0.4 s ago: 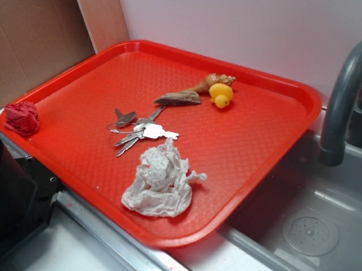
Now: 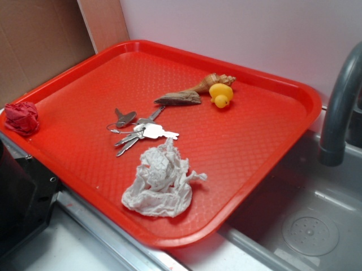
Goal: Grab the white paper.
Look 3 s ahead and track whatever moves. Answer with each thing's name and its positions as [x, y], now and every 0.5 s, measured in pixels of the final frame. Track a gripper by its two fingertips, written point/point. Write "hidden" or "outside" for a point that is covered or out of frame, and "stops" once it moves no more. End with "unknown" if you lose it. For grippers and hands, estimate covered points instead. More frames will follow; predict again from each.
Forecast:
crumpled white paper: [160, 183] [160, 183] [160, 183] [160, 183] [150, 158] [138, 127] [126, 95]
robot's right gripper: outside [86, 101]/[138, 88] [123, 127]/[172, 119] [131, 164]/[181, 176] [145, 165]/[183, 181] [143, 158]/[158, 166] [125, 70]/[137, 75]

